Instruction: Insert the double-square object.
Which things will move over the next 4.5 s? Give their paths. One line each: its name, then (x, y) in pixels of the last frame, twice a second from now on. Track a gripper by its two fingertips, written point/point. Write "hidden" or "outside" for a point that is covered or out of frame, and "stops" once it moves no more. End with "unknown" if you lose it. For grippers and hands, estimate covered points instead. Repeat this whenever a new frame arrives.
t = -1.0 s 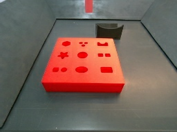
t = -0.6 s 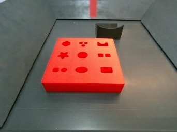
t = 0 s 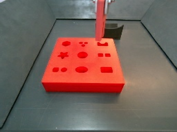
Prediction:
red double-square peg: (101, 19) (101, 22) (106, 22) (103, 29) (101, 37) (110, 37) (108, 38) (107, 40) (106, 41) (107, 44)
gripper: (108, 13)/(94, 12) (107, 17)/(95, 14) (112, 18)/(102, 14) (106, 28)/(100, 22) (102, 36)/(100, 30) (110, 36)/(109, 30) (109, 37)/(108, 31) (108, 39)/(106, 33) (107, 41)/(105, 35) (107, 42)/(106, 35)

